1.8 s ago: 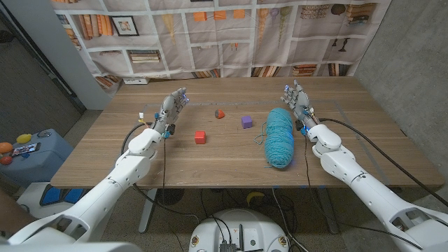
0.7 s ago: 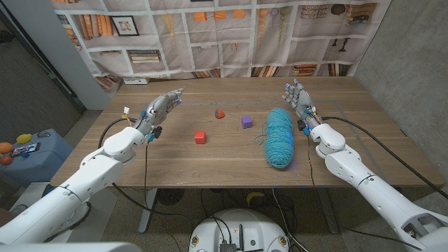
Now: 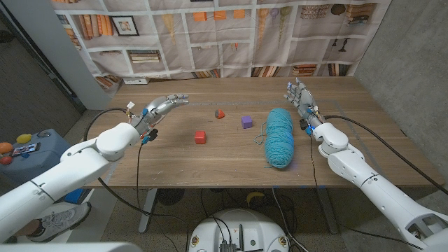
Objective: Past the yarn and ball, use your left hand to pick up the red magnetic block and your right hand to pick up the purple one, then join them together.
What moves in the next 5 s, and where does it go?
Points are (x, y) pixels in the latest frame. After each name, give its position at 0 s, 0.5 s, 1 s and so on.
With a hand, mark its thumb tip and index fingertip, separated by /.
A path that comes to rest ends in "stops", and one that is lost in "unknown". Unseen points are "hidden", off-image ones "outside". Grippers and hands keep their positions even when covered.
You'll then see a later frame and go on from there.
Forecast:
left robot hand: (188, 102)/(188, 96) (190, 111)/(188, 100) (193, 119)/(188, 105) (190, 123)/(192, 110) (191, 128)/(194, 113) (192, 132)/(197, 116) (195, 137)/(200, 119) (200, 143)/(203, 124) (203, 145)/(205, 127) stops

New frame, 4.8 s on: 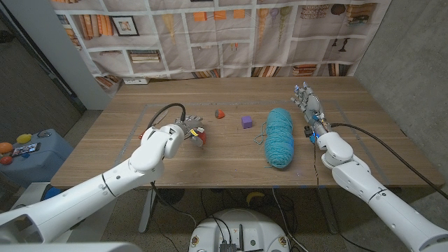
red magnetic block: (200, 137) (200, 137) (200, 137) (200, 137) (200, 137) (198, 134) (197, 132) (195, 130) (193, 128) stops
left robot hand: (201, 145)/(204, 128) (201, 145)/(204, 129) (200, 144)/(204, 130) (199, 143)/(203, 131) (199, 142)/(202, 132) (197, 139)/(200, 129) (196, 136)/(199, 126) (195, 134)/(196, 124) (194, 133)/(195, 122) (195, 131)/(196, 121) (198, 130)/(196, 119)
right robot hand: (291, 99)/(296, 86) (291, 99)/(297, 87) (292, 99)/(297, 87) (293, 100)/(298, 87) (293, 99)/(298, 87) (292, 95)/(295, 83) (290, 92)/(291, 80) (286, 91)/(284, 79) (276, 90)/(274, 83) (266, 95)/(270, 85) (263, 101)/(265, 88)

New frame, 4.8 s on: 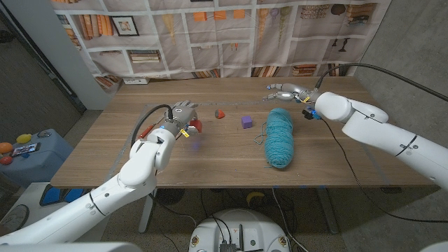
red magnetic block: (195, 127) (197, 125) (199, 123) (201, 122) (203, 121) (205, 121) (207, 119) (209, 118) stops
left robot hand: (197, 131)/(196, 120) (199, 129)/(197, 118) (201, 128)/(198, 116) (203, 126)/(199, 115) (206, 126)/(201, 114) (209, 125)/(202, 114) (211, 124)/(203, 113) stops
right robot hand: (264, 99)/(267, 87) (261, 104)/(261, 90) (258, 109)/(256, 93) (254, 114)/(251, 97) (251, 118)/(248, 102) (249, 122)/(246, 106) (249, 124)/(245, 110) (249, 126)/(246, 113) stops

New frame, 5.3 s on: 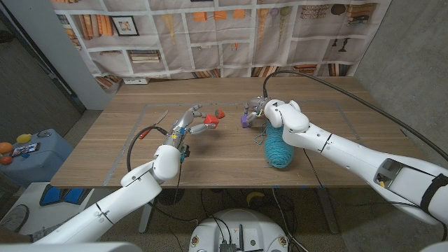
red magnetic block: (211, 122) (210, 121) (209, 118) (209, 117) (209, 113) (211, 111) (214, 106) (216, 103) (218, 100) stops
purple magnetic block: (246, 121) (246, 117) (246, 113) (246, 111) (244, 108) (244, 105) (245, 102) (245, 99) (245, 95) (243, 96) (241, 97)
left robot hand: (215, 125)/(206, 115) (215, 124)/(205, 115) (213, 122)/(204, 114) (212, 120)/(203, 113) (212, 116)/(203, 110) (214, 113)/(206, 106) (216, 109)/(208, 103) (218, 105)/(211, 99) (221, 102)/(213, 97) stops
right robot hand: (247, 124)/(246, 115) (247, 120)/(246, 110) (249, 115)/(248, 106) (249, 112)/(249, 104) (247, 109)/(248, 101) (246, 107)/(249, 99) (248, 104)/(250, 97) (248, 101)/(251, 94) (247, 97)/(251, 92) (245, 99)/(249, 93) (243, 99)/(247, 93)

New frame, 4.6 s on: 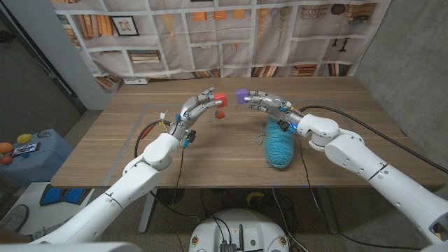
right robot hand: (244, 99)/(249, 93) (242, 99)/(246, 94) (241, 99)/(244, 94) (239, 99)/(242, 94) stops

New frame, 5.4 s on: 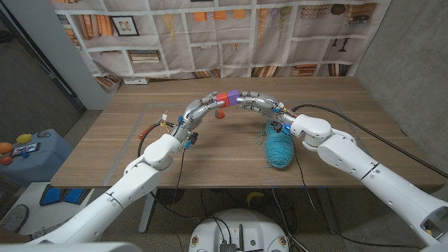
red magnetic block: (223, 99) (223, 100) (224, 100) (224, 101) (224, 101) (225, 102) (226, 104) (227, 106) (227, 109) (228, 113) (228, 116)
purple magnetic block: (234, 97) (234, 97) (234, 97) (235, 97) (235, 97) (235, 97) (235, 98) (235, 100) (234, 102) (232, 105) (231, 108)
left robot hand: (223, 102)/(216, 97) (223, 103)/(216, 97) (222, 103)/(216, 97) (219, 102)/(216, 95) (215, 100)/(214, 91) (210, 98)/(210, 90) (205, 95)/(204, 88) (200, 94)/(198, 87) (193, 96)/(192, 87) (189, 98)/(188, 87) (187, 98)/(186, 87)
right robot hand: (237, 99)/(240, 94) (237, 99)/(241, 94) (237, 99)/(241, 94) (238, 99)/(241, 94) (238, 99)/(241, 93) (238, 99)/(241, 92) (238, 101)/(241, 92) (238, 102)/(239, 93) (237, 103)/(237, 95) (235, 107)/(235, 98) (233, 110)/(233, 100)

